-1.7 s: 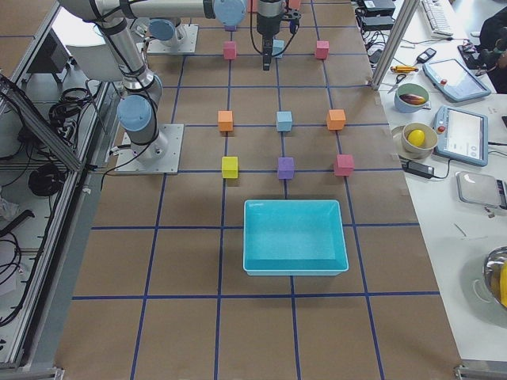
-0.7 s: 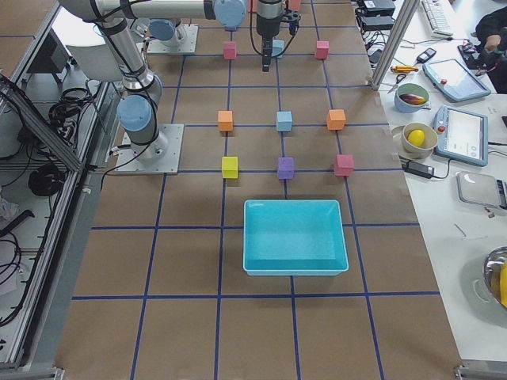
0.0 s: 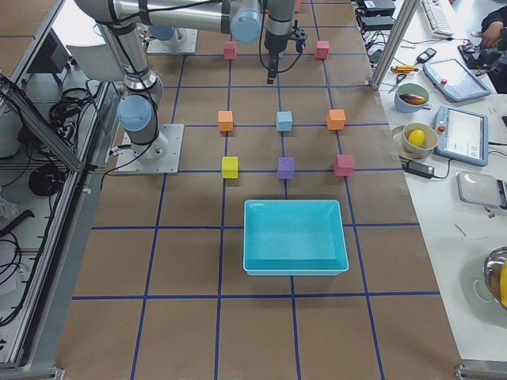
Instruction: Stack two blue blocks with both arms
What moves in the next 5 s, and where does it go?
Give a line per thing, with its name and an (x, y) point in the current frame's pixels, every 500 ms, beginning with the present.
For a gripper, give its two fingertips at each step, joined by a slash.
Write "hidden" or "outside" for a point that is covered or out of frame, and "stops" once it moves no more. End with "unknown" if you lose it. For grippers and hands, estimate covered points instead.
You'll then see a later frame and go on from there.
light blue block: (284, 121) (284, 121) (284, 121) (284, 121) (277, 111) (267, 94) (257, 82) (248, 83) (241, 83) stops
left gripper: (270, 84)/(270, 77) (284, 105)/(284, 97) (292, 121)/(292, 112) (287, 125)/(287, 115) (279, 116)/(279, 107) (267, 98)/(267, 90) (257, 85)/(257, 78) (248, 85)/(248, 78) (242, 85)/(242, 78) (245, 84)/(245, 76) (247, 82)/(247, 75)
right gripper: outside outside outside outside outside outside outside outside (279, 31)/(279, 25) (279, 38)/(279, 31) (278, 44)/(278, 38)

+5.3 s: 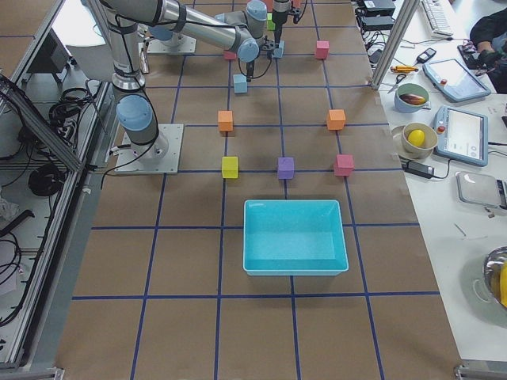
light blue block: (277, 48) (277, 48) (277, 48) (272, 51) (260, 57) (247, 63) (244, 66) (242, 69) stops
left gripper: (249, 82)/(249, 74) (258, 78)/(258, 71) (268, 74)/(268, 67) (272, 72)/(272, 66) (269, 72)/(269, 66) (267, 73)/(267, 66) (264, 72)/(264, 66) (262, 71)/(262, 64) stops
right gripper: (277, 48)/(277, 41) (277, 49)/(277, 42) (277, 50)/(277, 44) (272, 54)/(272, 47) (261, 60)/(261, 54) (250, 67)/(250, 60) (246, 71)/(246, 63) (244, 74)/(244, 66) (242, 77)/(242, 68) (246, 72)/(246, 64) (250, 66)/(250, 59)

